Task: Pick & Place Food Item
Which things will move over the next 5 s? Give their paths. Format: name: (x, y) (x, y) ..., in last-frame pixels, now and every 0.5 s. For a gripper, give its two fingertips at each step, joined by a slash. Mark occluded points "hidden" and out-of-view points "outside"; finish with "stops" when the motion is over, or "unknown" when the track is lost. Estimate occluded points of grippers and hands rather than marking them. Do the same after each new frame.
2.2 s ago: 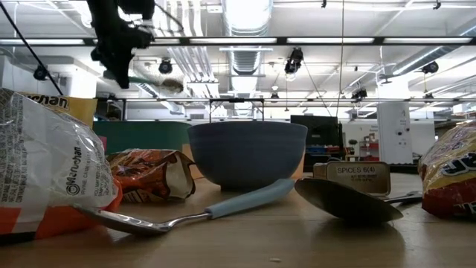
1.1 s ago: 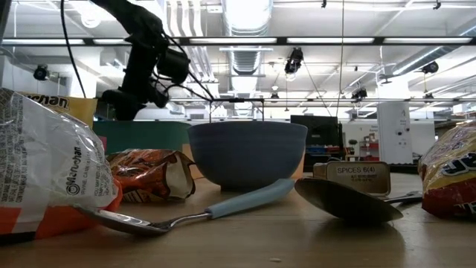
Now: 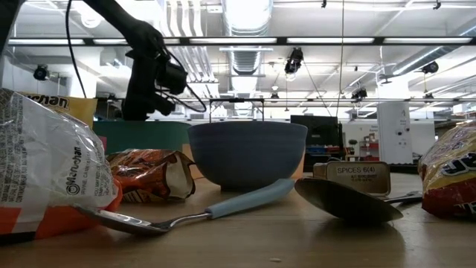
robot's left gripper: (129, 143)/(129, 143) (129, 151)/(129, 151) (128, 151)/(128, 151) (128, 151)/(129, 151) (124, 150)/(127, 150) (142, 133)/(147, 133) (134, 101)/(135, 99) (151, 90)/(147, 88) (138, 112)/(127, 108) (146, 124)/(126, 123) (140, 152)/(111, 154)
robot's right gripper: outside outside outside (308, 26)/(324, 24) (282, 4)/(291, 24) (278, 12)/(287, 35) (281, 15)/(290, 37) stops

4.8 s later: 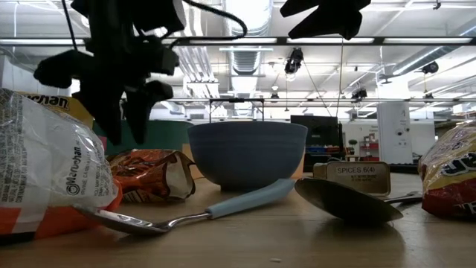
green spice jar: hidden hidden hidden hidden hidden (151, 165) (148, 167) (144, 168) stops
yellow ramen packet: (46, 140) (40, 143) (36, 147) (34, 147) (34, 146) (40, 141) (40, 141) (39, 141) stops
robot's left gripper: (140, 144)/(117, 145) (141, 154)/(100, 158) (144, 161)/(101, 167) (139, 166)/(105, 169) (131, 167)/(107, 169) (122, 152)/(116, 152) (120, 153)/(110, 153) (136, 155)/(99, 154) (138, 155)/(99, 155) (139, 148)/(98, 149) (145, 149)/(106, 154)

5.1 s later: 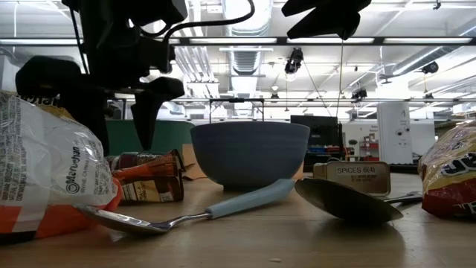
green spice jar: (143, 170) (143, 170) (142, 170) (141, 170) (143, 160) (149, 137) (154, 79) (176, 19) (164, 20) (169, 19) (173, 19)
robot's left gripper: (146, 150)/(106, 156) (144, 168)/(101, 177) (140, 172)/(96, 180) (130, 176)/(103, 181) (134, 169)/(107, 173) (135, 135)/(115, 135) (140, 84)/(122, 80) (164, 34)/(148, 23) (157, 39)/(141, 28) (159, 37)/(143, 26) (163, 35)/(149, 25)
robot's right gripper: (283, 14)/(288, 36) (284, 14)/(288, 35) (283, 13)/(288, 35) (283, 13)/(288, 35) (283, 13)/(288, 35) (280, 17)/(285, 39) (267, 6)/(276, 33) outside/(232, 15) outside/(218, 5) outside/(221, 3) outside

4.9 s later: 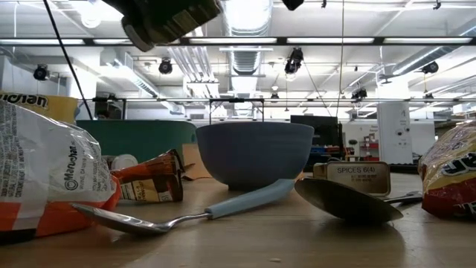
green spice jar: (173, 19) (176, 19) (178, 18) (178, 16) (180, 11) (181, 6) (182, 2) (182, 1) hidden hidden hidden
robot's left gripper: (162, 36)/(147, 26) (162, 34)/(147, 23) (163, 33)/(147, 22) (163, 31)/(148, 19) (165, 29)/(149, 17) (171, 17)/(155, 2) (180, 4)/outside (181, 2)/outside outside outside outside

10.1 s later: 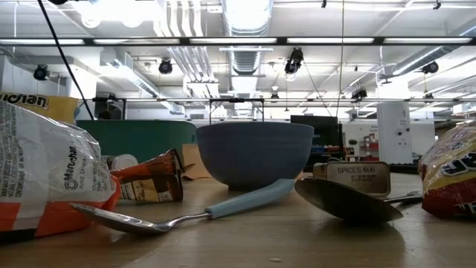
green spice jar: hidden hidden (239, 0) (216, 38) (209, 87) (209, 113) (204, 126) (198, 137) (192, 147) (190, 150) (190, 150)
robot's left gripper: outside outside outside (202, 31)/(206, 24) (200, 77)/(206, 71) (204, 107)/(203, 104) (201, 118)/(200, 115) (196, 126)/(192, 122) (191, 136)/(188, 132) (194, 137)/(190, 131) (191, 132)/(187, 127)

